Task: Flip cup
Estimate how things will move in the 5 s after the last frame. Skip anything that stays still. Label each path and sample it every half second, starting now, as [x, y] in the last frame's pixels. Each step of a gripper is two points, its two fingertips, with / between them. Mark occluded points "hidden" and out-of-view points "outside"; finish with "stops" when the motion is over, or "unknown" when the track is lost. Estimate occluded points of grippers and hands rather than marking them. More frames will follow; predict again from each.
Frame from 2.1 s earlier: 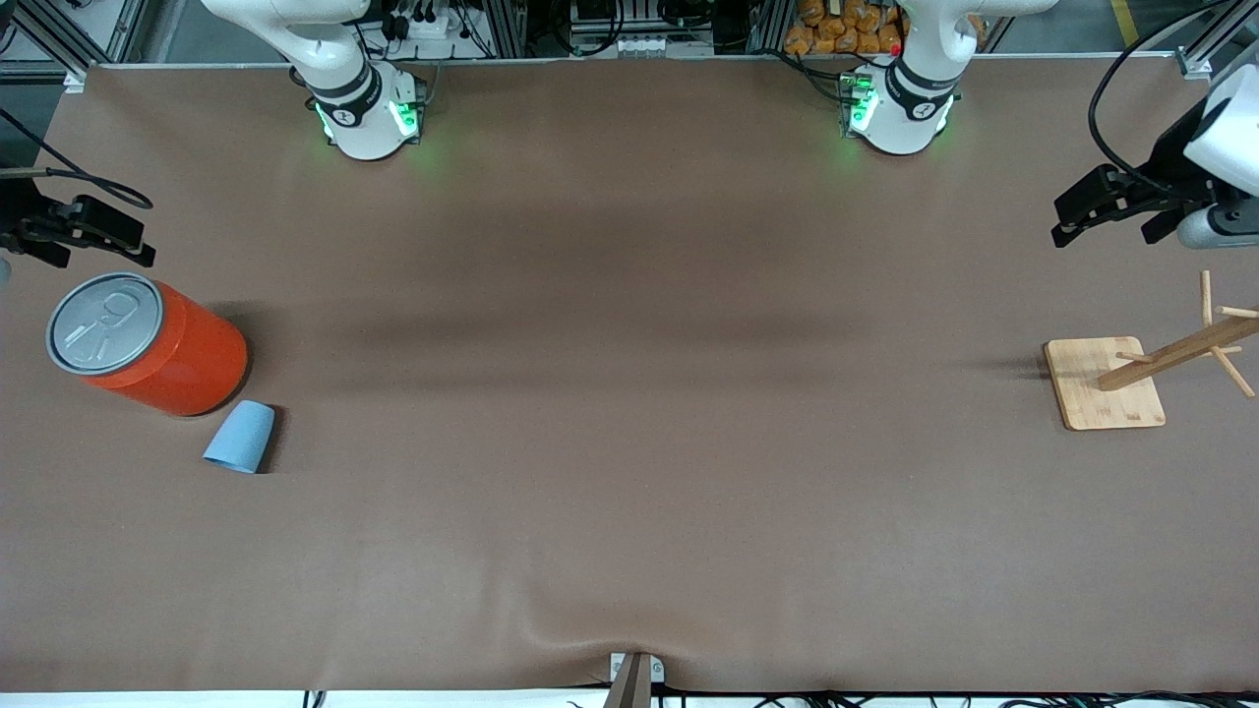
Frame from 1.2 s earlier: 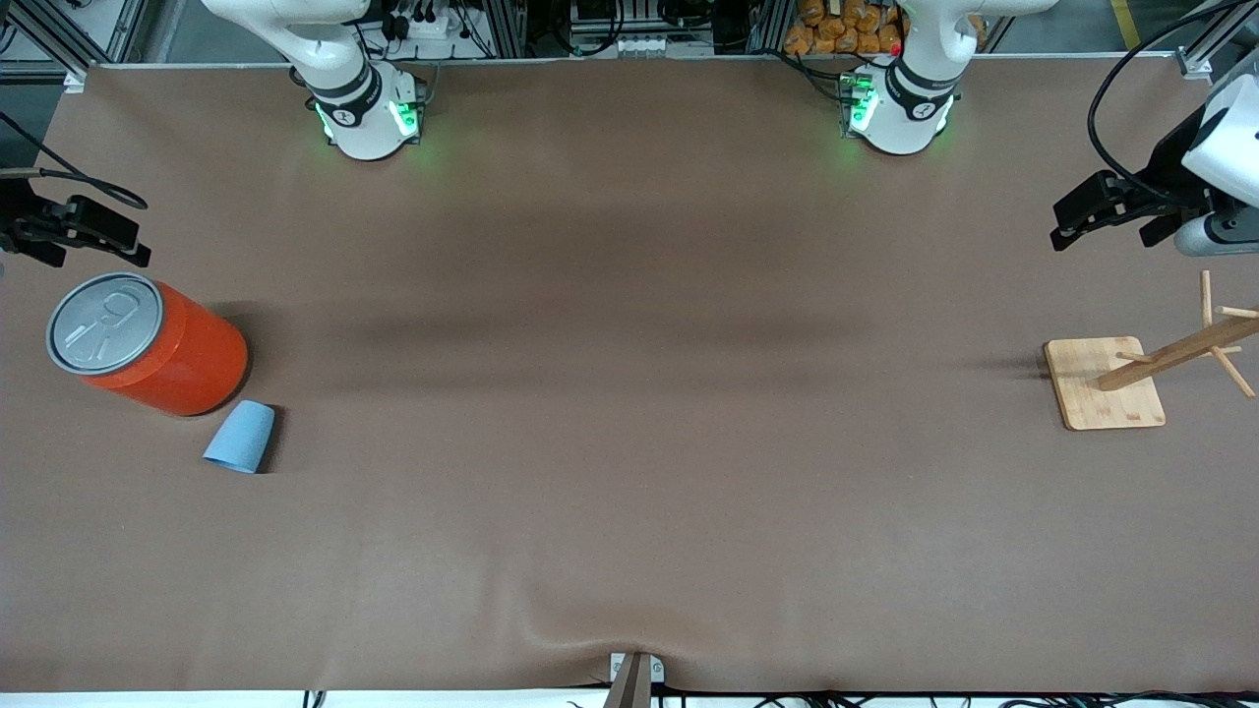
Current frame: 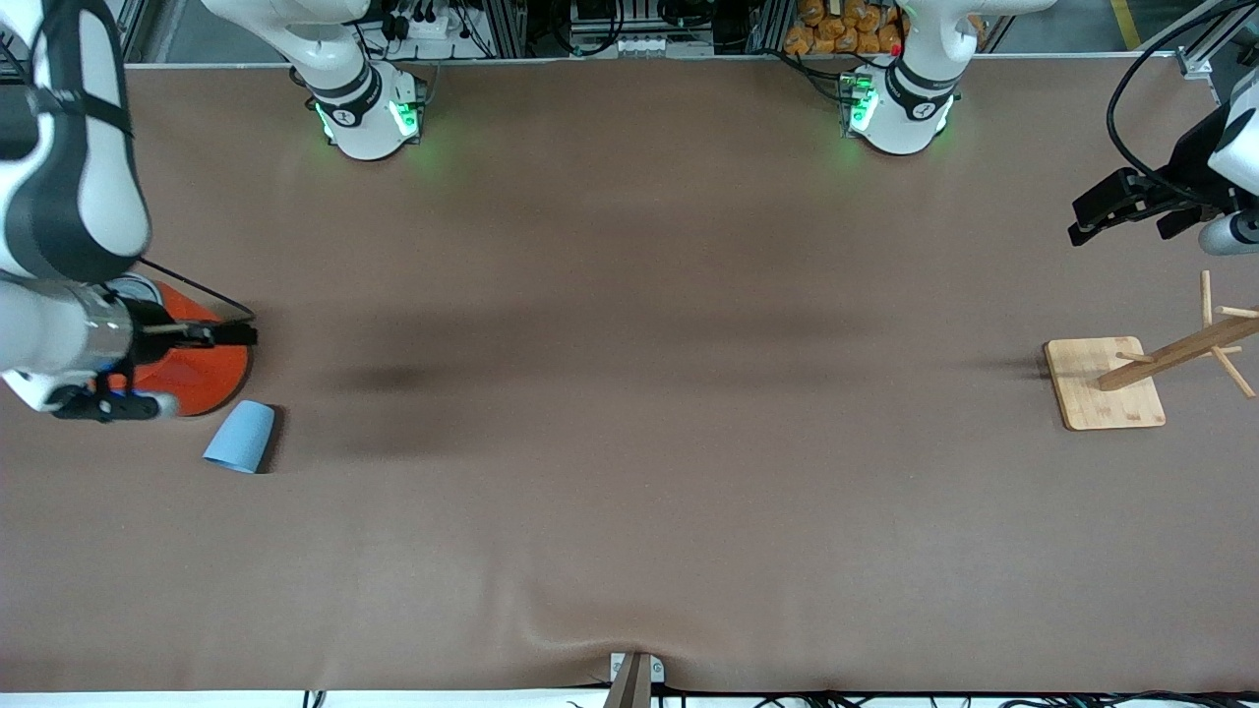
light blue cup: [240, 437] [240, 437] [240, 437] [240, 437] [240, 437] [255, 443] [272, 450] [436, 450] [600, 382] [622, 360] [628, 376]
robot's left gripper: [1076, 239]/[1157, 232] [1078, 239]/[1160, 232] [1080, 238]/[1162, 231] [1083, 239]/[1166, 231] [1078, 238]/[1160, 231] [1072, 237]/[1155, 231] [1050, 240]/[1132, 236] [1052, 240]/[1134, 236] [1075, 242]/[1157, 235] [1077, 244]/[1157, 236] [990, 274]/[1065, 275]
robot's right gripper: [194, 338]/[255, 338] [231, 376]/[287, 378] [205, 386]/[253, 396] [212, 401]/[260, 410] [215, 417]/[263, 425] [219, 431]/[260, 438] [252, 450]/[294, 450] [403, 444]/[445, 425] [571, 385]/[598, 352] [612, 380]/[623, 346] [615, 388]/[625, 350]

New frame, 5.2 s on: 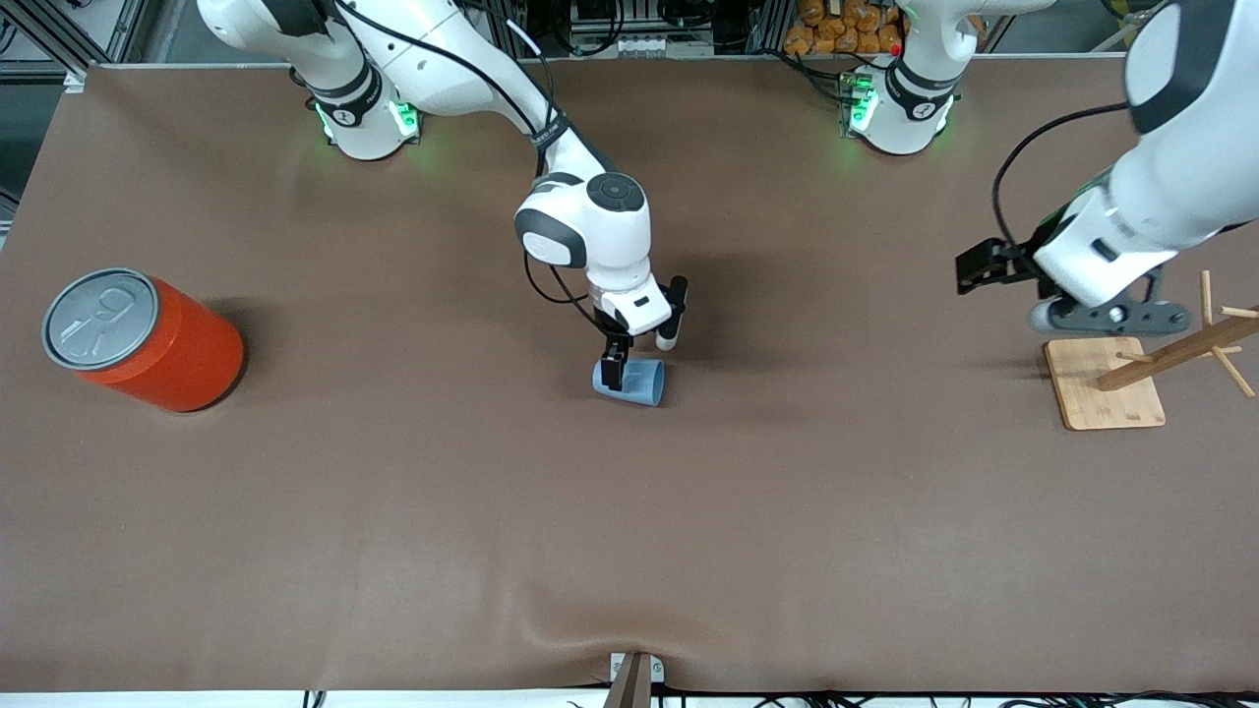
light blue cup: [629, 382] [627, 402] [625, 412] [625, 408] [627, 398] [629, 389] [629, 389] [626, 386] [675, 397] [736, 411] [800, 417]
robot's left gripper: [962, 288]/[1036, 291] [937, 294]/[1010, 299] [837, 317]/[902, 318] [763, 384]/[811, 375] [692, 422]/[730, 411] [665, 419]/[693, 411] [646, 404]/[670, 397] [621, 385]/[636, 380] [625, 385]/[628, 384] [674, 408]/[677, 407] [802, 416]/[806, 415]
robot's right gripper: [615, 389]/[626, 348] [608, 386]/[622, 345] [579, 360]/[617, 323] [412, 403]/[475, 378] [244, 363]/[315, 356] [114, 301]/[184, 309] [70, 266]/[145, 276] [61, 252]/[137, 262] [47, 234]/[124, 245] [37, 232]/[117, 238] [24, 224]/[106, 227]

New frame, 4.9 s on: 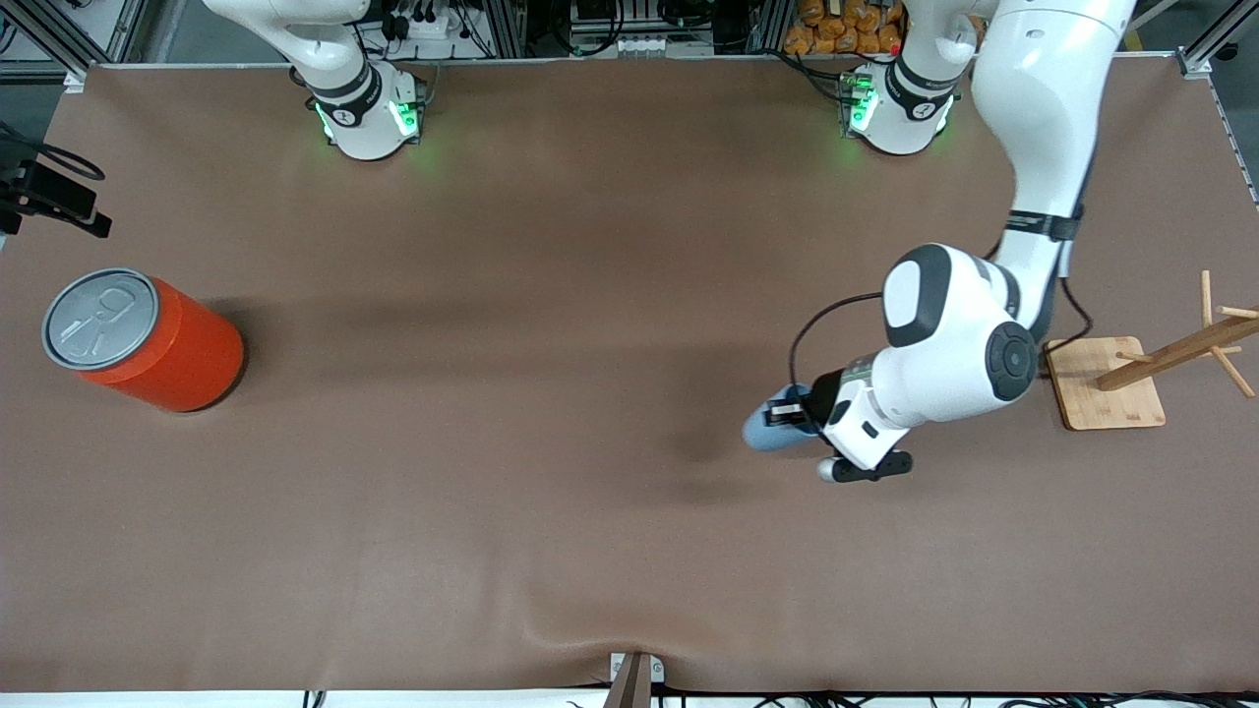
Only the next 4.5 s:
light blue cup: [779, 421] [855, 409] [932, 396] [958, 391] [966, 388] stops
robot's left gripper: [767, 419]/[771, 419] [881, 409]/[886, 409] [938, 395]/[942, 395] [947, 390]/[952, 390] [941, 394]/[962, 394] [964, 384]/[1027, 386] [1032, 338]/[1110, 340] [1069, 279]/[1156, 281] [1065, 261]/[1152, 261] [1051, 239]/[1135, 233]

